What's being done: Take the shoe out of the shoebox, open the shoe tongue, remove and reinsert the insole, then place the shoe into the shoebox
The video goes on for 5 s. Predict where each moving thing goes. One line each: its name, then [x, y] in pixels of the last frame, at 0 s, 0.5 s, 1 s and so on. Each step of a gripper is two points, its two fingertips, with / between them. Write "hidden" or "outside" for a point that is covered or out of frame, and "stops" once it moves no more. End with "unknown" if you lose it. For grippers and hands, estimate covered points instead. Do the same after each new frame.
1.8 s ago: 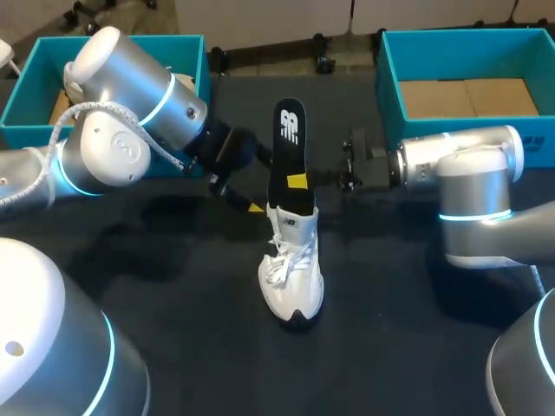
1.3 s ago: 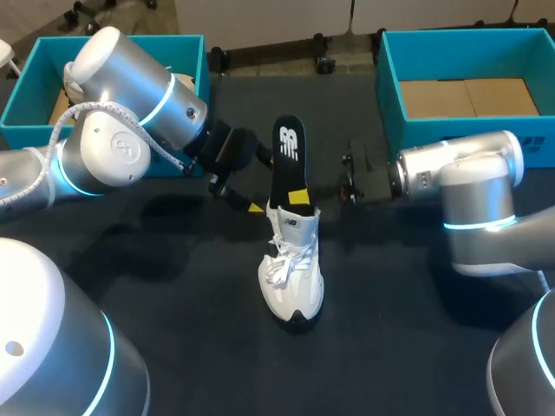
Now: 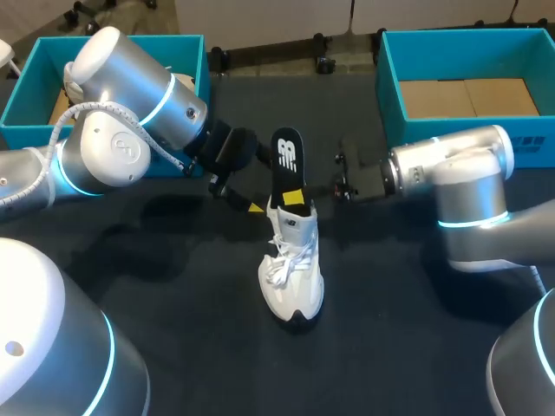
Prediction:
black insole: [290, 205] [292, 208] [294, 212] [291, 220] [292, 226] [293, 227] [292, 233] [292, 237] [292, 237] [292, 241] [292, 247]
robot's right gripper: [284, 201]/[284, 200] [286, 214]/[286, 214] [286, 195]/[287, 192] [285, 205]/[285, 205] [287, 204]/[288, 201] [290, 192]/[290, 191] [287, 204]/[287, 204] [286, 209]/[287, 208] [292, 192]/[293, 190] [293, 199]/[293, 199] [291, 208]/[292, 207]

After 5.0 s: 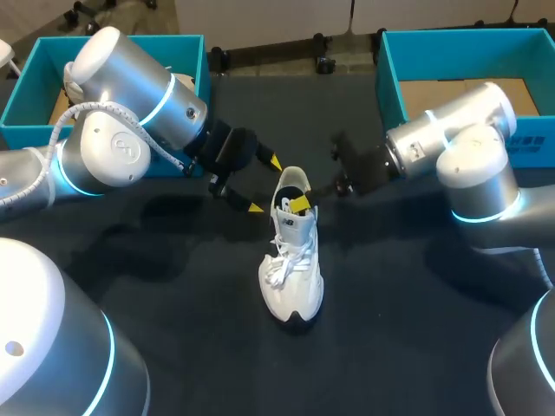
robot's left gripper: [276, 172]/[261, 209] [276, 172]/[261, 209] [276, 172]/[261, 209] [276, 172]/[261, 209] [272, 149]/[254, 187] [241, 130]/[221, 167] [214, 113]/[193, 149] [198, 93]/[178, 131] [193, 91]/[174, 130] stops
robot's right gripper: [291, 208]/[292, 207] [291, 195]/[293, 191] [296, 177]/[300, 172] [304, 166]/[304, 166] [308, 164]/[308, 164] [311, 166]/[311, 166] [311, 164]/[311, 164] [299, 169]/[299, 169] [291, 173]/[291, 173] [286, 183]/[286, 183] [290, 184]/[290, 184]

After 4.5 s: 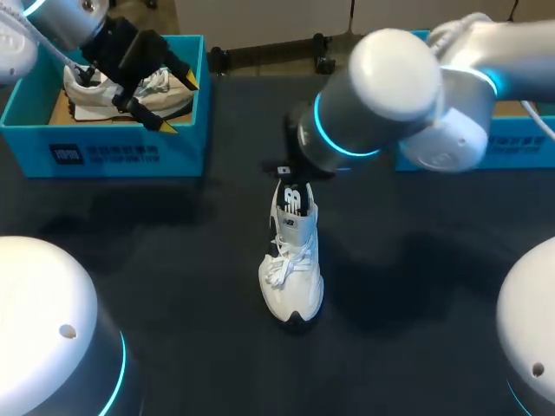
robot's right gripper: [286, 183]/[286, 183] [290, 184]/[290, 184] [288, 194]/[288, 194] [295, 211]/[295, 211] [296, 219]/[296, 219] [297, 201]/[297, 201] [292, 199]/[292, 199] [294, 199]/[294, 199] [293, 214]/[293, 214] [294, 219]/[294, 219] [293, 212]/[293, 212]

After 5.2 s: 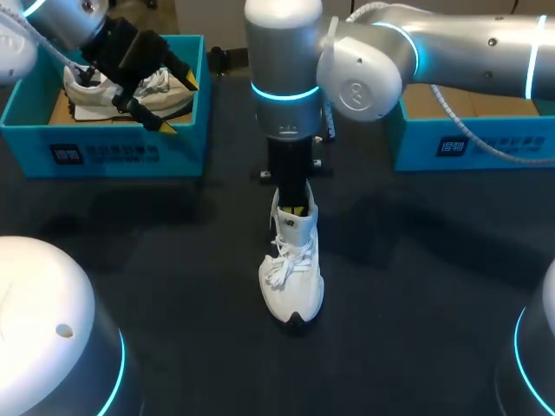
robot's right gripper: [293, 217]/[293, 217] [280, 220]/[306, 220] [269, 221]/[314, 219] [270, 221]/[315, 219] [268, 208]/[315, 204] [260, 213]/[310, 214] [276, 236]/[297, 237] [287, 230]/[298, 230] [289, 213]/[299, 212] [291, 207]/[303, 205] [283, 190]/[298, 181]

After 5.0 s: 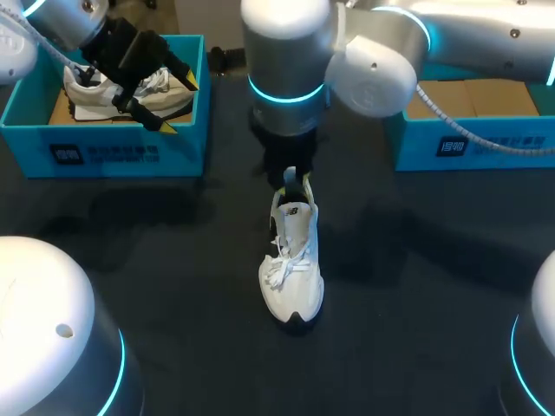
white sneaker: [292, 248] [292, 248] [292, 248] [292, 248] [292, 248] [292, 247] [291, 244] [289, 219] [297, 185] [304, 170] [304, 170]
black insole: [292, 252] [292, 252] [292, 252] [292, 252] [292, 252] [292, 252] [291, 249] [289, 225] [297, 191] [304, 176] [304, 176]
robot's right gripper: [283, 190]/[298, 181] [276, 195]/[305, 164] [284, 187]/[298, 148] [293, 190]/[298, 153] [295, 194]/[299, 158] [297, 187]/[299, 165] [297, 182]/[298, 177] [290, 161]/[291, 157] [299, 117]/[299, 112] [302, 104]/[302, 99] [301, 104]/[302, 99]

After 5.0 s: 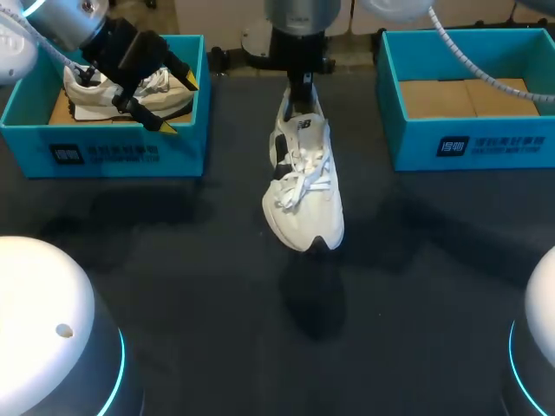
white sneaker: [304, 170] [367, 149] [433, 123] [485, 97] [503, 87] [520, 82] [549, 83] [553, 83] [546, 76] [530, 66] [518, 57]
black insole: [304, 176] [367, 154] [433, 129] [485, 105] [503, 94] [520, 90] hidden hidden hidden hidden hidden
robot's right gripper: [301, 104]/[302, 99] [340, 86]/[340, 81] [408, 62]/[407, 58] [460, 45]/[459, 42] [478, 33]/[477, 29] [491, 30]/[490, 26] [553, 22]/[553, 18] outside outside outside outside

